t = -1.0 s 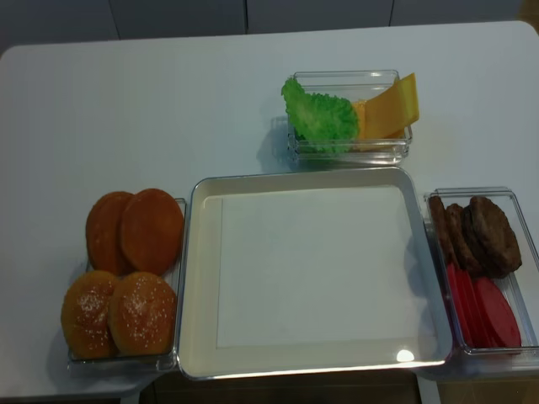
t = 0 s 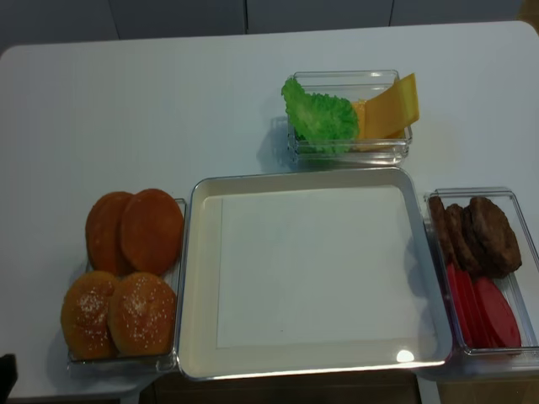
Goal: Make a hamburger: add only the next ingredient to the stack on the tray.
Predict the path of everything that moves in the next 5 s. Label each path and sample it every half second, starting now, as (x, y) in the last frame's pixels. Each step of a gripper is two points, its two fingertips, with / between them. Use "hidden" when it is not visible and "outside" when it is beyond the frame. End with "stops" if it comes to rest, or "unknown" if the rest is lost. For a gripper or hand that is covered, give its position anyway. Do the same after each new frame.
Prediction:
plain bottom bun: (115, 234) (115, 234) (115, 234) (115, 235) (114, 235) (112, 226) (108, 200) (117, 146) (198, 150) (276, 214) (304, 222)
plain bottom bun: (152, 231) (152, 231) (152, 231) (152, 231) (151, 231) (149, 231) (147, 232) (142, 234) (140, 239) stops
black robot gripper: (13, 364)/(2, 385) (64, 257)/(42, 278) (96, 193)/(66, 202) (108, 205)/(78, 210) (115, 212)/(93, 215) (110, 205)/(96, 208) (105, 179)/(91, 183) (113, 127)/(99, 133) (197, 138)/(183, 138) (284, 229)/(271, 200) (314, 240)/(297, 209)

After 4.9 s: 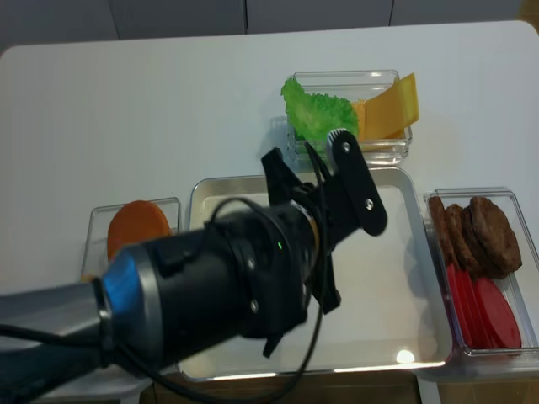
plain bottom bun: (299, 221) (320, 229) (324, 240) (327, 250) (328, 260) (329, 265) stops
black robot gripper: (310, 239)/(291, 207) (326, 242)/(314, 215) (331, 252)/(319, 226) (337, 255)/(324, 224) (343, 257)/(328, 221) (332, 256)/(311, 214) (298, 251)/(266, 202) (186, 190)/(162, 168) (56, 222)/(35, 234) outside outside

